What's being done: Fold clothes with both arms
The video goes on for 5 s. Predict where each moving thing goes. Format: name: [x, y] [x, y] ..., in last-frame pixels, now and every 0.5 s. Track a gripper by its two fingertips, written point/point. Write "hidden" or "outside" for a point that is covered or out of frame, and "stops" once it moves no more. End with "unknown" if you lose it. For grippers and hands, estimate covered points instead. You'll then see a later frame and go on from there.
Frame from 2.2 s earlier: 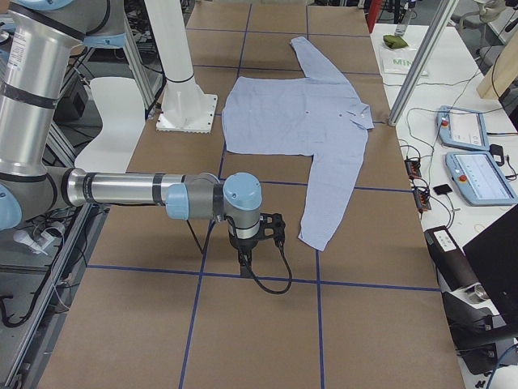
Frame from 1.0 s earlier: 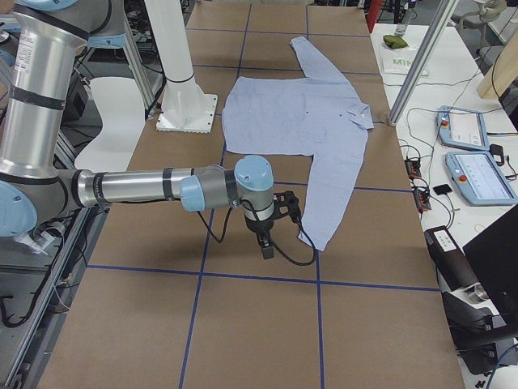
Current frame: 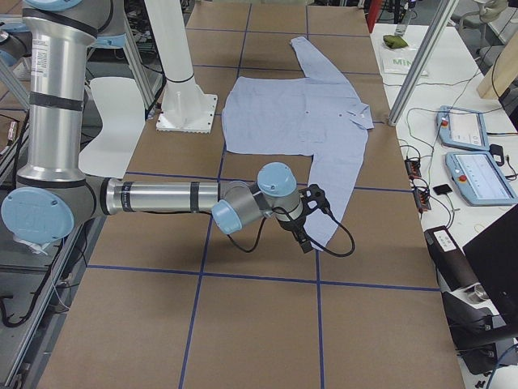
light blue long-sleeved shirt: [305, 130] [305, 130] [305, 130] [305, 130] [305, 130] [305, 129] [305, 128] [305, 127] [303, 122] [300, 115] [298, 112]
robot's right gripper: [294, 225]/[306, 248] [302, 218]/[307, 240] [303, 226]/[304, 247] [305, 226]/[304, 243] [304, 229]/[304, 243] [304, 229]/[303, 242] [305, 231]/[305, 231] [312, 210]/[312, 210] [329, 150]/[329, 150] [331, 91]/[331, 91] [324, 69]/[324, 69]

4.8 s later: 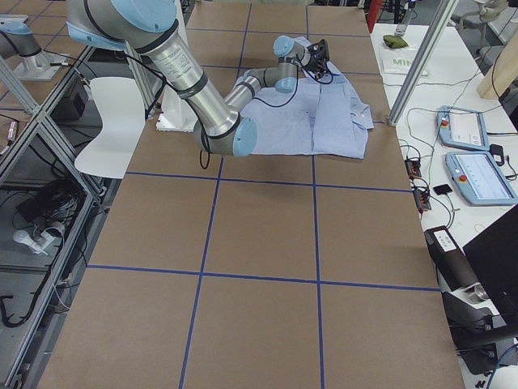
robot's left gripper: outside outside outside outside outside [307, 0]/[301, 7] [306, 16]/[302, 22] [303, 28]/[299, 33] [299, 32]/[296, 36] [296, 40]/[294, 43] [294, 41]/[293, 44]
robot's right gripper: [327, 72]/[327, 72] [317, 73]/[317, 73] [314, 65]/[314, 73] [326, 77]/[325, 89] [336, 91]/[339, 105] [328, 122]/[337, 139] [321, 154]/[331, 174] [320, 157]/[331, 177] [320, 157]/[330, 178] [319, 159]/[329, 180] [317, 160]/[327, 181]

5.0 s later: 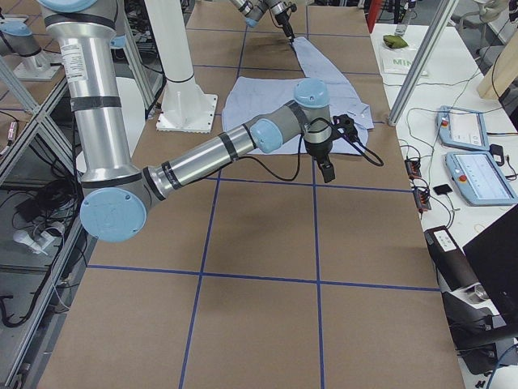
robot's left gripper: [294, 41]/[293, 44] [293, 41]/[292, 44] [294, 42]/[293, 43] [294, 42]/[294, 42] [297, 43]/[297, 43] [313, 51]/[313, 51] [319, 69]/[319, 69] [319, 80]/[319, 80] [315, 92]/[315, 92] [300, 106]/[299, 108] [292, 98]/[288, 104]

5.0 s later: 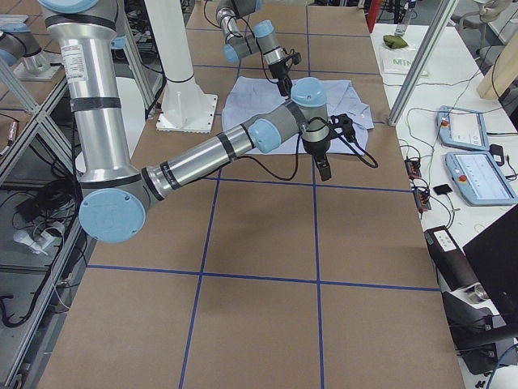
robot's left gripper: [293, 99]/[289, 105] [280, 77]/[273, 83] [274, 65]/[266, 71] [264, 61]/[259, 67] [252, 69]/[249, 76] [251, 73]/[249, 81] [247, 78]/[247, 83] [245, 77]/[245, 82] [243, 78]/[243, 82] stops
robot's right gripper: [317, 157]/[325, 178] [302, 130]/[307, 152] [269, 118]/[269, 138] [248, 119]/[246, 137] [244, 119]/[242, 137] [244, 121]/[243, 138] stops

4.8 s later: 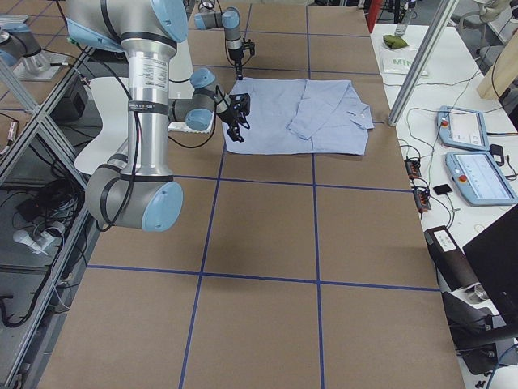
robot's left gripper: [241, 80]/[241, 82] [241, 77]/[241, 77] [240, 76]/[240, 76] [240, 76]/[240, 76] [240, 76]/[240, 76] [240, 76]/[240, 76] [240, 76]/[240, 76] [240, 76]/[240, 76] [240, 75]/[240, 75] [235, 65]/[235, 65] [237, 37]/[237, 37]
robot's right gripper: [244, 124]/[243, 141] [240, 125]/[238, 141] [237, 135]/[234, 148] [237, 141]/[236, 151] [236, 144]/[235, 152] [234, 147]/[233, 154] [232, 147]/[231, 153] [231, 149]/[231, 150] [231, 146]/[231, 146] [228, 121]/[228, 121] [230, 98]/[230, 98]

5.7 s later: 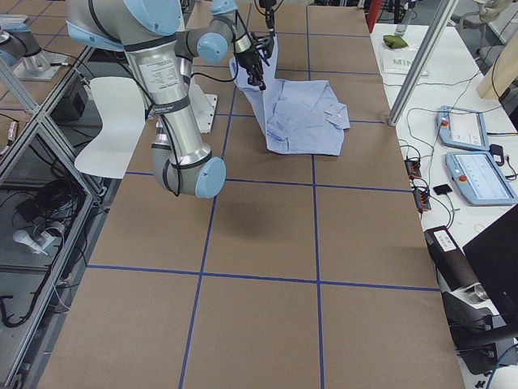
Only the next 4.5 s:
light blue long-sleeved shirt: [295, 107] [300, 111] [304, 114] [306, 115] [307, 116] stops
robot's left gripper: [273, 38]/[273, 38] [299, 46]/[299, 47] [314, 61]/[314, 61] [322, 72]/[322, 72] [325, 77]/[325, 77] [330, 77]/[330, 77] [333, 76]/[333, 76] [333, 77]/[333, 77] [333, 73]/[332, 77] [320, 63]/[316, 70]
robot's right gripper: [263, 90]/[263, 90] [300, 108]/[300, 108] [322, 114]/[322, 114] [331, 129]/[331, 129] [334, 138]/[334, 138] [336, 133]/[336, 133] [339, 138]/[339, 138] [347, 139]/[347, 139] [346, 138]/[346, 139] [341, 128]/[342, 138]

